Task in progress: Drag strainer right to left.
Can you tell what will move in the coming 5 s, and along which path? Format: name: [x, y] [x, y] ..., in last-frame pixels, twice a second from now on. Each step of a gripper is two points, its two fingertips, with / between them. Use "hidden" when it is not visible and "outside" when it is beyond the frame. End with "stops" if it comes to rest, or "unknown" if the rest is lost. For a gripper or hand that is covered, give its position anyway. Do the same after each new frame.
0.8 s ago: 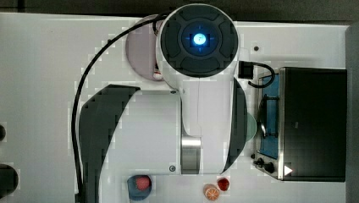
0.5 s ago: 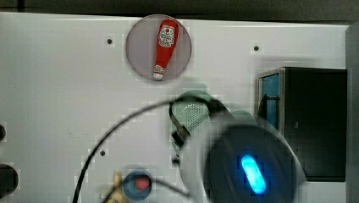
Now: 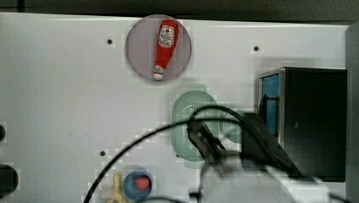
green oval strainer: [196, 126] [196, 126] [196, 126] [196, 126] [192, 124] [180, 124] [160, 125] [141, 122] [124, 120] [102, 117] [79, 115]
gripper: [229, 169]/[200, 132] [205, 148]/[190, 122] [195, 136]/[188, 112] [190, 129]/[187, 106] [176, 134]/[173, 111] [163, 136]/[160, 113] [141, 137]/[140, 114] [125, 136]/[124, 114] [109, 127]/[109, 105] [93, 120]/[94, 98] [72, 123]/[75, 101]

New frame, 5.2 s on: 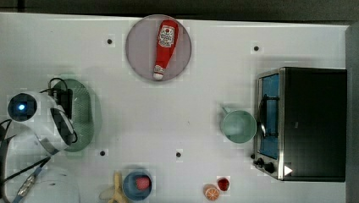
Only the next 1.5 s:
gripper: [62, 123]/[63, 100] [66, 141]/[67, 118] [67, 126]/[58, 98] [177, 110]/[155, 70]

